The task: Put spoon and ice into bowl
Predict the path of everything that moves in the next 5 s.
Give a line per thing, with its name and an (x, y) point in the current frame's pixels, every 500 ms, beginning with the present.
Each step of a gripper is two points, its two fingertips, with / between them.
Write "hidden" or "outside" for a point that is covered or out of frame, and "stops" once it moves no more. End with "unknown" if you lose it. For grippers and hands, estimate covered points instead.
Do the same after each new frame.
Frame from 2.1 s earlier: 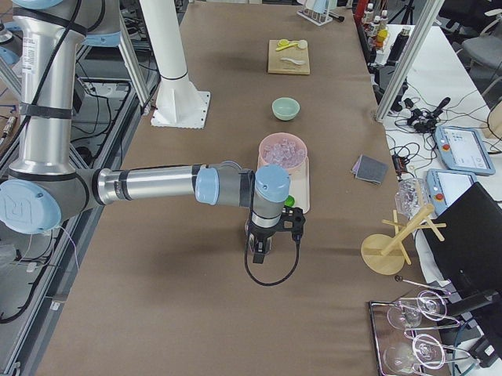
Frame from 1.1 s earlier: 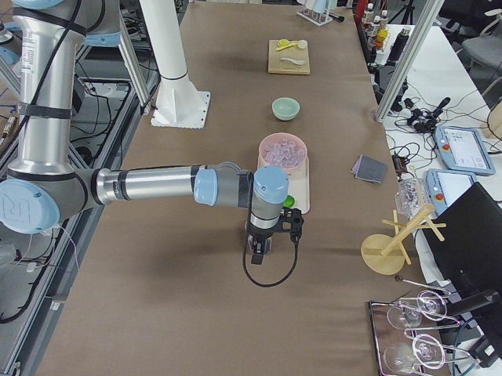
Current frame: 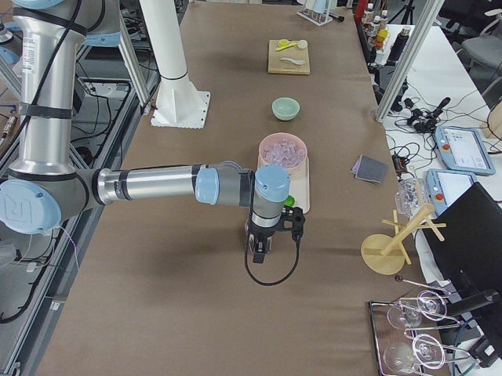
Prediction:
robot's left gripper: outside/(277, 0) outside/(277, 1) outside/(278, 0) outside outside/(296, 1) (305, 20)/(301, 26) (299, 48)/(294, 55) (292, 51)/(288, 58) (289, 56)/(285, 61) (287, 60)/(285, 63) (285, 59)/(284, 60)
robot's right gripper: (259, 232)/(257, 259) (259, 231)/(257, 258) (260, 231)/(258, 258) (262, 227)/(261, 254) (284, 204)/(289, 230) (302, 182)/(311, 205) (306, 173)/(314, 196) (305, 166)/(313, 188) (303, 161)/(311, 183) stops

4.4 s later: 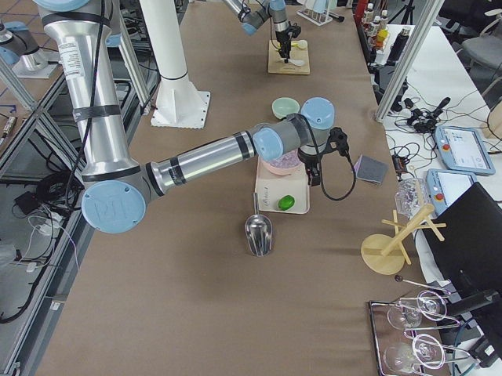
white spoon: (294, 61) (300, 59) (305, 57) (309, 56) (311, 57) stops
robot's left gripper: (287, 59)/(285, 63) (285, 60)/(284, 61) (293, 55)/(292, 56) (301, 56)/(301, 57) (302, 57)/(302, 58) (301, 59)/(301, 60) stops
robot's right gripper: (303, 161)/(311, 183) (303, 161)/(310, 183) (306, 147)/(314, 168) (286, 129)/(294, 147) (279, 135)/(290, 151) (281, 135)/(295, 148) (279, 146)/(293, 159) (280, 146)/(293, 159) (279, 143)/(292, 156) (279, 146)/(289, 157) (275, 143)/(285, 155)

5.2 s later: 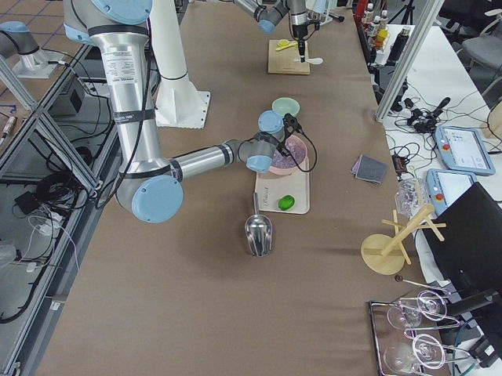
white spoon: (311, 60) (311, 60) (311, 60) (311, 61) (311, 61) hidden hidden hidden (279, 107) stops
clear ice cube: (286, 156) (286, 156) (285, 156) (284, 150) (284, 142) (288, 130) (292, 117) (295, 109) (295, 102) (292, 95) (290, 103)
robot's left gripper: (302, 61)/(302, 62) (302, 61)/(302, 62) (302, 61)/(302, 62) (302, 61)/(302, 62) (303, 61)/(303, 62) (300, 70)/(300, 71) (281, 86)/(281, 87) (277, 96)/(278, 98) (282, 85)/(282, 91) (295, 53)/(294, 61) (299, 42)/(299, 49)
robot's right gripper: (275, 144)/(284, 154) (275, 146)/(282, 154) (274, 147)/(281, 155) (276, 148)/(279, 152) (275, 128)/(278, 132) (282, 111)/(285, 115) (288, 108)/(291, 112) (292, 107)/(294, 111) (291, 99)/(293, 103) (290, 91)/(292, 94) (290, 94)/(292, 97)

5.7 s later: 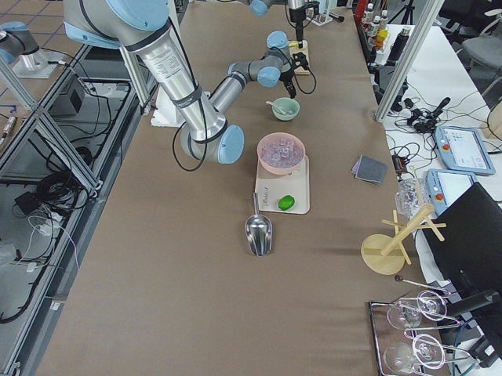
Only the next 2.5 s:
robot's left gripper: (301, 38)/(301, 45) (312, 11)/(313, 18) outside outside stops
robot's right gripper: (287, 84)/(294, 97) (304, 104)/(310, 119) (308, 164)/(318, 184) (287, 218)/(292, 244) (276, 232)/(279, 259) (274, 237)/(276, 265)

